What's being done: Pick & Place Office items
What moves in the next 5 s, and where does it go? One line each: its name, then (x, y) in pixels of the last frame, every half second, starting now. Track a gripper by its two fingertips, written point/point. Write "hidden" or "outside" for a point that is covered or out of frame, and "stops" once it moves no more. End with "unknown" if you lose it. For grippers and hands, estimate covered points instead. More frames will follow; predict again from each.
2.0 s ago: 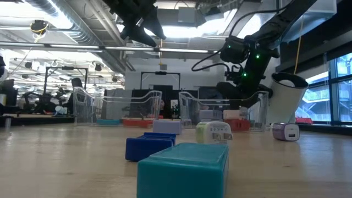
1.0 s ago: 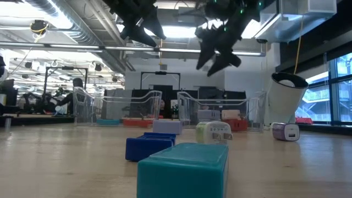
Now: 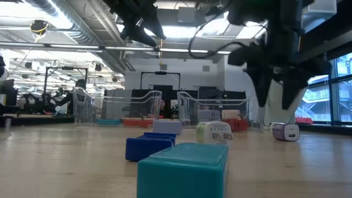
purple and white USB charger: (286, 132) (286, 132) (286, 132) (259, 104) (219, 61) (206, 34) (199, 22) (198, 21) (204, 41) (209, 79) (209, 102)
robot's right gripper: (261, 106)/(283, 109) (269, 132)/(293, 133) (273, 137)/(285, 138) (260, 120)/(272, 123) (206, 53)/(214, 60) (196, 23)/(201, 31) (192, 15)/(196, 22) (191, 14)/(196, 21) (196, 31)/(201, 37) (202, 77)/(209, 80) (201, 104)/(207, 106)

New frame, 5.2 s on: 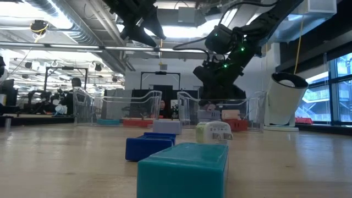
purple and white USB charger: (208, 107) (208, 109) (200, 116) (192, 123) stops
lavender multi-port charger: (209, 114) (209, 114) (209, 119) (208, 123) stops
robot's left gripper: (156, 46)/(165, 39) (156, 46)/(165, 39) (156, 46)/(165, 39) (156, 46)/(165, 39) (156, 46)/(165, 39) (162, 38)/(172, 29) (173, 27)/(179, 10) (174, 3)/outside (112, 38)/(134, 4) outside/(5, 102) outside
robot's right gripper: (201, 105)/(207, 107) (201, 108)/(206, 109) (198, 112)/(204, 113) (193, 102)/(202, 104) (189, 53)/(197, 59) (204, 10)/(210, 19) outside/(216, 9) (215, 4)/(221, 12) outside/(227, 5) outside outside

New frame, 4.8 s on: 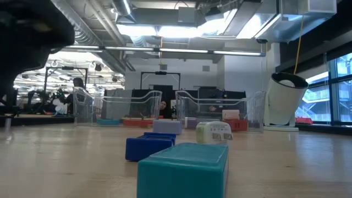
white plastic box: hidden hidden (48, 109) (129, 50) hidden hidden (145, 38) (126, 66) (107, 94) (102, 101) (120, 117)
robot's left gripper: outside outside outside (152, 53)/(165, 41) outside outside (161, 9)/(167, 2) (127, 62)/(133, 61) (107, 92)/(115, 91) (104, 96)/(113, 96) (104, 96)/(114, 95)
robot's right gripper: outside outside outside outside outside outside outside/(227, 7) (214, 10)/(223, 15) (210, 25)/(219, 27) (210, 30)/(219, 32) (208, 33)/(216, 36)

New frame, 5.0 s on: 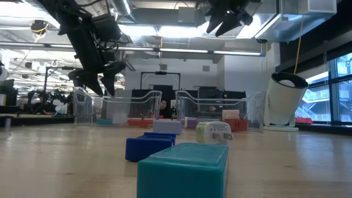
white plastic box: (120, 117) (127, 119) stops
dark blue plastic box: (150, 146) (150, 146) (150, 146) (150, 146) (150, 146) (150, 146) (145, 147) (145, 140) (144, 136) (143, 136) (146, 131)
robot's left gripper: (104, 96)/(114, 95) (144, 67)/(151, 60) (154, 48)/(151, 41) (150, 61)/(156, 49) (178, 70)/(192, 59) (160, 121)/(179, 106) (147, 142)/(160, 140) (144, 132)/(150, 135) (154, 102)/(162, 98) (146, 89)/(112, 87) (155, 110)/(124, 112)
robot's right gripper: (208, 33)/(216, 36) (208, 33)/(216, 36) (207, 33)/(216, 36) (207, 32)/(214, 37) (219, 34)/(223, 38) (230, 30)/(231, 35) (234, 26)/(233, 32) (234, 25)/(233, 32) (233, 25)/(233, 32) (233, 26)/(233, 32) (227, 24)/(231, 31)

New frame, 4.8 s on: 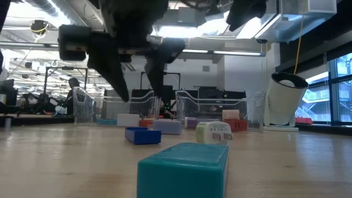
dark blue plastic box: (143, 136) (151, 124) (158, 112) (164, 102) hidden (173, 12) (142, 42) (133, 70) (123, 101) (119, 108) (108, 122)
robot's left gripper: (158, 97)/(127, 100) (158, 126)/(125, 130) (146, 141)/(122, 144) (178, 85)/(167, 87) outside (180, 12)/(176, 7) (147, 44)/(144, 40) (134, 72)/(134, 70) (123, 102)/(125, 100) (121, 109)/(124, 108) (124, 93)/(129, 90)
robot's right gripper: (229, 24)/(231, 31) (227, 24)/(231, 31) (227, 24)/(231, 31) (227, 25)/(231, 31) (223, 26)/(229, 30) (219, 27)/(227, 31) (218, 27)/(228, 32) (218, 27)/(228, 32) (219, 31)/(228, 33) stops

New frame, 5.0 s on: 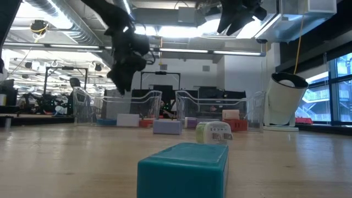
lavender rectangular block: (167, 127) (167, 127) (167, 127) (167, 127) (169, 124) (176, 114) (183, 103) (190, 56) hidden hidden hidden
robot's left gripper: (123, 95)/(128, 92) (126, 58)/(128, 53) (123, 50)/(125, 42) (146, 60)/(141, 52) (165, 108)/(159, 110) (167, 125)/(163, 131) (169, 122)/(167, 125) (181, 26)/(184, 22) outside outside (192, 63)/(199, 60)
robot's right gripper: (219, 33)/(227, 35) (219, 33)/(228, 36) (215, 29)/(224, 33) (212, 27)/(221, 32) (212, 28)/(222, 32) (212, 28)/(222, 32) (212, 28)/(222, 32) (213, 28)/(222, 32) (213, 28)/(223, 32) stops

